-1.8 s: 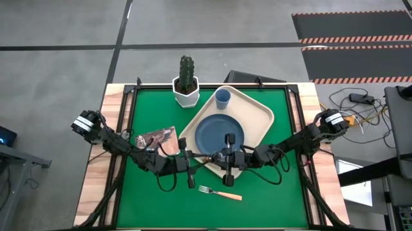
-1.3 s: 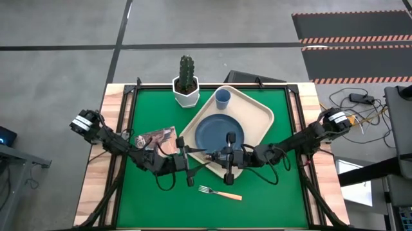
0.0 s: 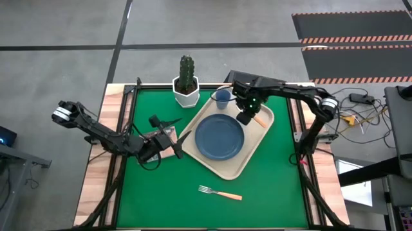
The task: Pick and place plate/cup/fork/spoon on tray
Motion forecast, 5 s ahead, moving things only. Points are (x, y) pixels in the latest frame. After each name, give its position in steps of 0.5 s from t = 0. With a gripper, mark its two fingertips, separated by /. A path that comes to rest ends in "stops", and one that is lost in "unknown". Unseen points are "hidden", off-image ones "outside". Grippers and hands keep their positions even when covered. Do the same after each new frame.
robot's right gripper: (249, 116)/(249, 115) (249, 116)/(250, 116) (247, 114)/(248, 113) (247, 116)/(248, 114) (248, 113)/(251, 110) (242, 123)/(244, 120) (235, 159)/(235, 155) (228, 187)/(228, 182) (222, 197)/(222, 192) stops

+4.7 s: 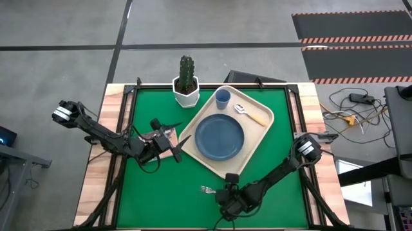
fork with wooden handle: (221, 194) (227, 186) (232, 179) (243, 150) (248, 128) (252, 122) (251, 122) (249, 122) stops
robot's right gripper: (221, 197)/(221, 192) (220, 196)/(220, 194) (224, 189)/(224, 188) (236, 150)/(237, 149) (245, 127)/(246, 126) (250, 121)/(250, 120) (247, 123)/(247, 122) (246, 123)/(248, 121) (247, 121)/(249, 119) (251, 118)/(252, 118) (251, 117)/(251, 117)

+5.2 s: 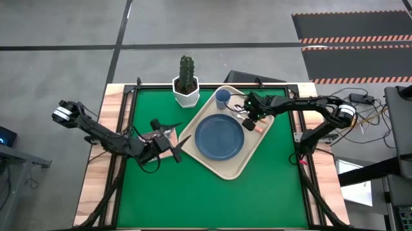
robot's left gripper: (183, 122)/(190, 134) (183, 122)/(190, 134) (183, 122)/(190, 134) (183, 122)/(190, 134) (183, 122)/(190, 134) (183, 122)/(190, 134) (180, 122)/(188, 132) (183, 162)/(182, 165) (164, 152)/(164, 152) (157, 149)/(157, 149) (160, 150)/(160, 150)
robot's right gripper: (249, 116)/(249, 116) (246, 115)/(246, 115) (244, 113)/(245, 112) (244, 114)/(244, 114) (244, 110)/(244, 110) (244, 111)/(244, 111) (240, 123)/(240, 123) (245, 138)/(245, 138) (254, 138)/(254, 138) (261, 139)/(261, 139) (262, 140)/(262, 139)

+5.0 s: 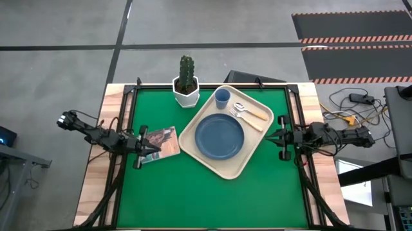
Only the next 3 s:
robot's left gripper: (160, 150)/(160, 150) (163, 153)/(163, 153) (165, 154)/(165, 154) (166, 155)/(166, 155) stops
robot's right gripper: (262, 140)/(262, 139) (263, 148)/(263, 148) stops

